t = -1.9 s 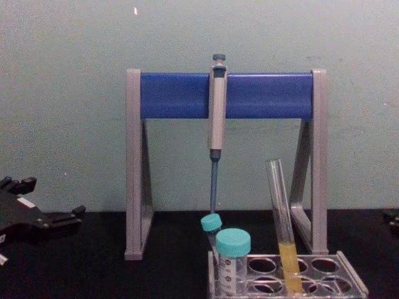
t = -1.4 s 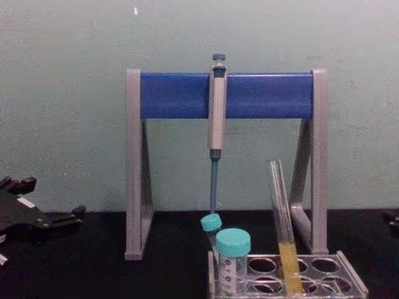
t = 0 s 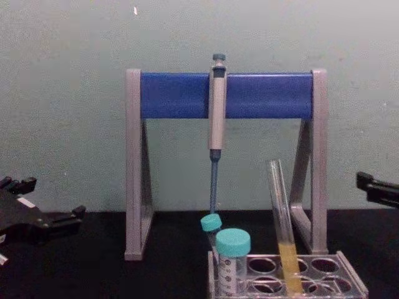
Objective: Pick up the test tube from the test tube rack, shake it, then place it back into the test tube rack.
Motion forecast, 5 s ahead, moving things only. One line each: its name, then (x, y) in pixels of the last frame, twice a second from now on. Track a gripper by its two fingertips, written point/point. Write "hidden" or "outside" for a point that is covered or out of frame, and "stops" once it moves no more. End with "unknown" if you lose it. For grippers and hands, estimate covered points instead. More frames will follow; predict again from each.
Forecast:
glass test tube with yellow liquid: (285, 232) (285, 232) (285, 232) (285, 232) (285, 232) (285, 232) (285, 232) (285, 232) (286, 231) (288, 231) (294, 208)
robot's right gripper: (359, 177)/outside (307, 181)/(347, 157) (280, 199)/(316, 173) (266, 207)/(302, 182) (264, 205)/(299, 184) (263, 210)/(298, 190) (263, 210)/(298, 189) (268, 206)/(292, 192) (278, 201)/(286, 197) (278, 202)/(286, 197) (279, 193)/(287, 189)

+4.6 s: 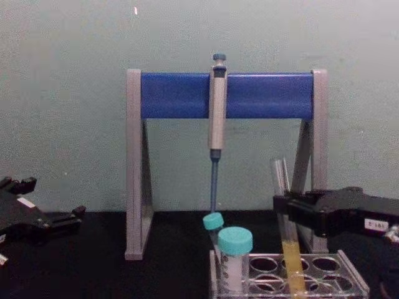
glass test tube with yellow liquid: (289, 230) (295, 202) (302, 174) (319, 153) (305, 151) (310, 161) (360, 167) (350, 146) (316, 142) (357, 164) (343, 148)
robot's right gripper: (278, 202)/(286, 197) (280, 189)/(288, 185) (294, 142)/(303, 139) (316, 116)/(326, 112) (303, 118)/(312, 114) (300, 125)/(308, 120) (364, 131)/(372, 126) (339, 109)/(349, 106) (315, 104)/(323, 102) (351, 127)/(358, 123) (337, 113)/(347, 109)

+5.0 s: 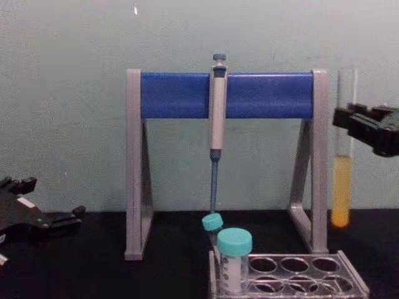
glass test tube with yellow liquid: (343, 148) (315, 144) (330, 155) (348, 159) (328, 156) (307, 153) (302, 165) (298, 183) (296, 199) (294, 212) (292, 221)
robot's right gripper: (337, 113)/(347, 109) (306, 102)/(314, 100) (331, 121)/(338, 116) (351, 115)/(361, 111) (311, 106)/(321, 102) (303, 118)/(312, 114) (298, 130)/(306, 126) (293, 148)/(301, 144) (291, 163)/(298, 159) (289, 179)/(296, 174) (285, 187)/(293, 183)

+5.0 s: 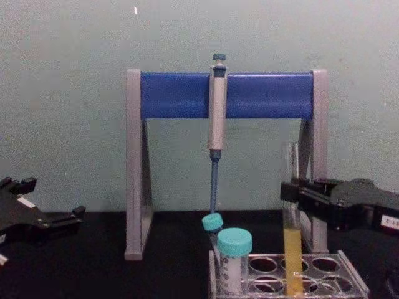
glass test tube with yellow liquid: (292, 221) (289, 229) (289, 232) (289, 232) (287, 232) stops
robot's right gripper: (285, 187)/(293, 183) (281, 203)/(289, 198) (280, 205)/(288, 200) (280, 206)/(288, 200) (274, 210)/(290, 198) (267, 211)/(297, 190) (306, 142)/(346, 126) (356, 190)/outside (362, 224)/outside stops

